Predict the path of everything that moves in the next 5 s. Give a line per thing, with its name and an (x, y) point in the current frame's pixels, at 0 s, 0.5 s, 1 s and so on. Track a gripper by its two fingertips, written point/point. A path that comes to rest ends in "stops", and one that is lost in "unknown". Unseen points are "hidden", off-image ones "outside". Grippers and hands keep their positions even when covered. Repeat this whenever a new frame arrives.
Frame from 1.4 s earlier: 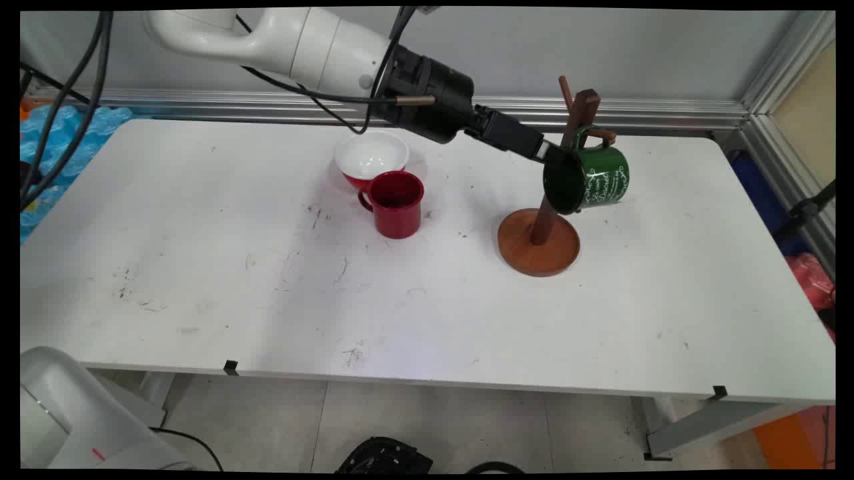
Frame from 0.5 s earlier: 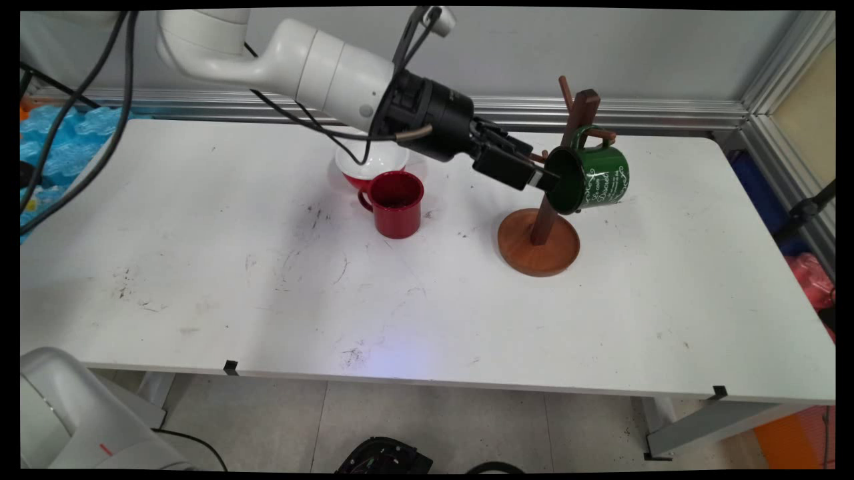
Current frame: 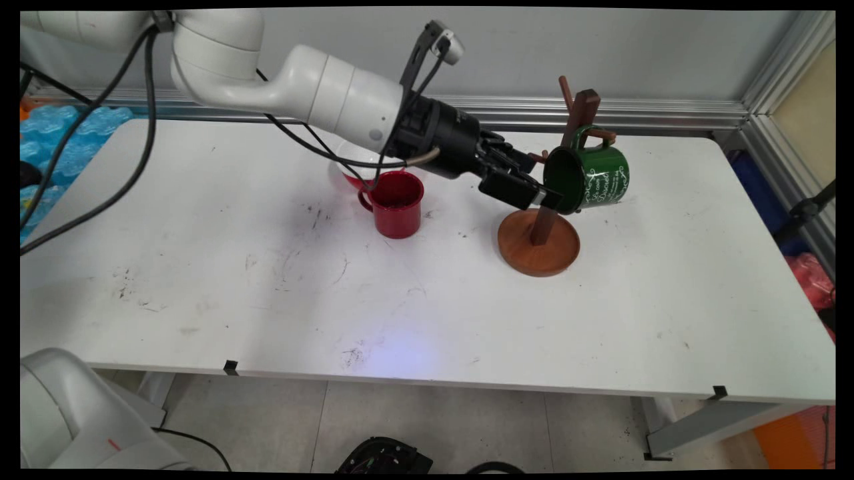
green patterned mug: (587, 176) (587, 176) (587, 176) (590, 176) (594, 176) (598, 176) (579, 164) (579, 163) (579, 162) (579, 155) (578, 148)
black robot gripper: (562, 201)/(548, 167) (571, 204)/(556, 169) (580, 206)/(563, 172) (587, 205)/(569, 173) (593, 203)/(576, 172) (599, 200)/(582, 171) (596, 195)/(587, 184) (598, 192)/(591, 187) (599, 190)/(592, 185) (600, 181)/(593, 176) (600, 170)/(594, 164)

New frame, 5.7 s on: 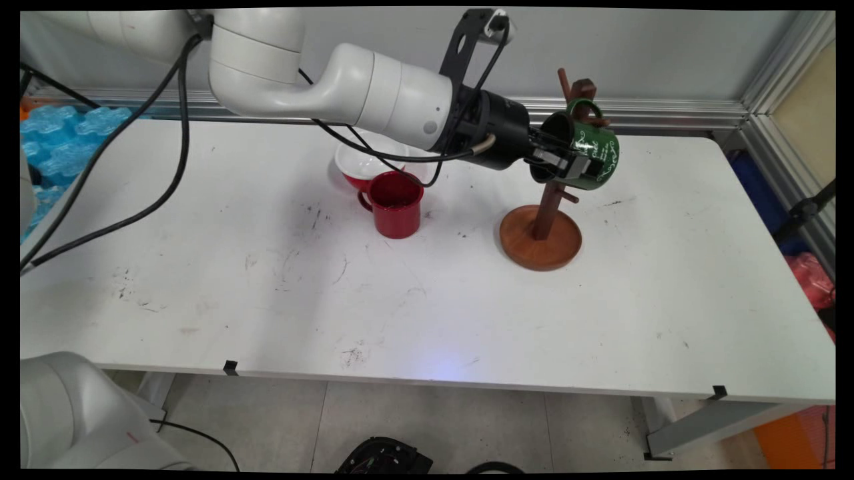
green patterned mug: (576, 148) (580, 150) (585, 154) (589, 160) (597, 164) (608, 169) (607, 176) (567, 177) (526, 177) (499, 183) (487, 196)
black robot gripper: (599, 169)/(592, 164) (604, 171)/(597, 165) (611, 173)/(604, 168) (616, 180)/(609, 174) (625, 185)/(619, 179) (635, 191)/(629, 186) (633, 201)/(626, 196) (589, 202)/(584, 196) (545, 202)/(541, 196) (515, 209)/(512, 202) (500, 224)/(497, 217)

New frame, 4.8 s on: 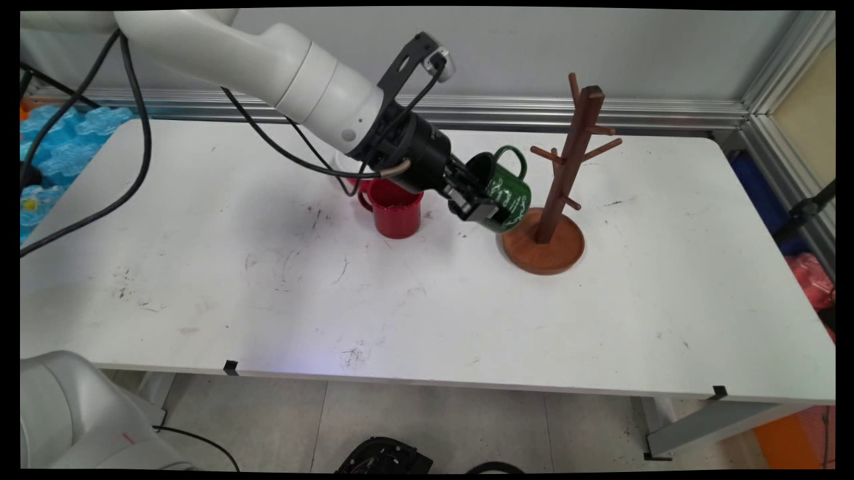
green patterned mug: (492, 191) (479, 205) (460, 217) (442, 230) (426, 244) (416, 254) (412, 257) (409, 258) (405, 259) (405, 263) (407, 267)
black robot gripper: (507, 217)/(504, 211) (488, 233)/(486, 226) (464, 245)/(463, 239) (442, 258)/(442, 252) (422, 271)/(423, 265) (409, 280)/(410, 274) (404, 284)/(405, 277) (400, 284)/(402, 277) (395, 285)/(397, 278) (390, 291)/(398, 275) (387, 297)/(403, 269)

